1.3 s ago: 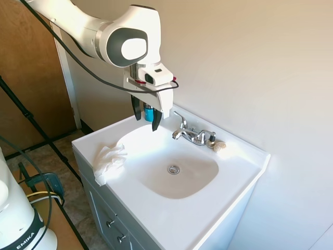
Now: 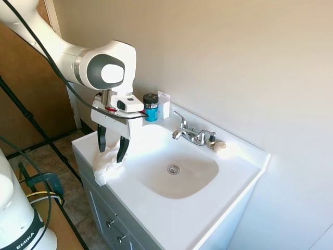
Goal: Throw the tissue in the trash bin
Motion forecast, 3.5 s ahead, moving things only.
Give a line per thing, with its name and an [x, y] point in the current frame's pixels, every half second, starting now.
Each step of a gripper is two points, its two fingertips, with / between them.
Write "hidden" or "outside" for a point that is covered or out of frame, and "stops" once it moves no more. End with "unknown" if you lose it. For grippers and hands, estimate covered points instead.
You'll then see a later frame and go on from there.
crumpled white tissue: [108, 163] [108, 163] [109, 165] [108, 164] [108, 143] [107, 121] [106, 110] [105, 115]
gripper: [119, 160]/[104, 150] [114, 169]/[100, 159] [115, 172]/[101, 162] [113, 169]/[105, 163] [115, 161]/[112, 159] [111, 122]/[111, 122] [105, 107]/[105, 107] [105, 116]/[105, 116]

